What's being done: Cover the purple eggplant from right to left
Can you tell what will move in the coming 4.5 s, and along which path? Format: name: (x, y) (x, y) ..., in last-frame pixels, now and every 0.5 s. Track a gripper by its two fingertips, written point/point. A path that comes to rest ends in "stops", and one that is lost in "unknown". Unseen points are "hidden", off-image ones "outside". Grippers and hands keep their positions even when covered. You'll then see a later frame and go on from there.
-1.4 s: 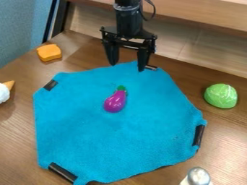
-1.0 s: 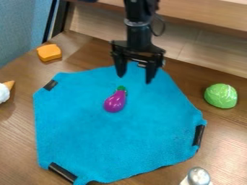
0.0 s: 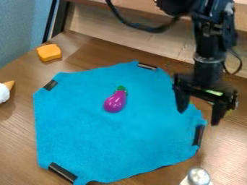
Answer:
blue cloth: (114, 122) (114, 122) (114, 122) (115, 122) (116, 123) (105, 118) (98, 114) (93, 110) (92, 105) (91, 109)
purple eggplant: (116, 100) (116, 100) (116, 100) (118, 101) (122, 102) (123, 103) hidden hidden hidden hidden
black robot gripper: (181, 113)/(214, 125) (178, 123)/(210, 136) (176, 133)/(206, 147) (181, 132)/(201, 141) (187, 132)/(195, 136) (169, 99)/(176, 102) (135, 80)/(141, 83) (103, 73)/(109, 76) (80, 73)/(86, 75) (80, 81)/(95, 85)

